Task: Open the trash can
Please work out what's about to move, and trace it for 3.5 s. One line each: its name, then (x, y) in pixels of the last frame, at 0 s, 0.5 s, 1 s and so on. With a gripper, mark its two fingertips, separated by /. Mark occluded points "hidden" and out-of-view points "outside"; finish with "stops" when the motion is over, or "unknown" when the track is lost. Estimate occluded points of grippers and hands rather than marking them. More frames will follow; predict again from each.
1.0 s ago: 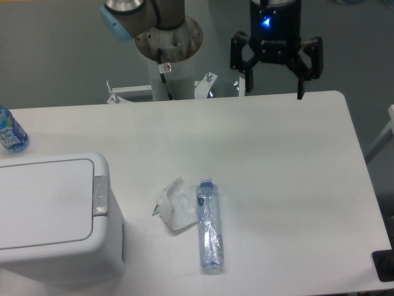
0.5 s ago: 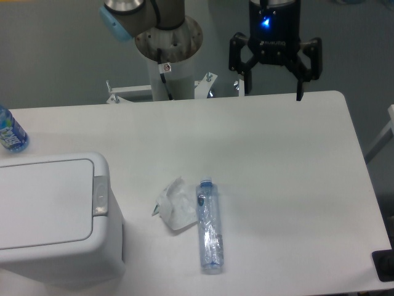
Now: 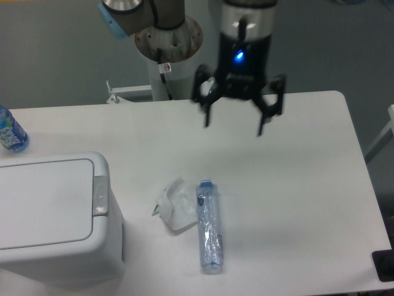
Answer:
gripper: (260, 130)/(212, 123) (177, 187)/(128, 176) (149, 206)/(100, 195) (150, 210)/(102, 198) (153, 212)/(105, 201) (156, 212)/(107, 202) (156, 213)/(108, 202) (180, 207)/(127, 198)

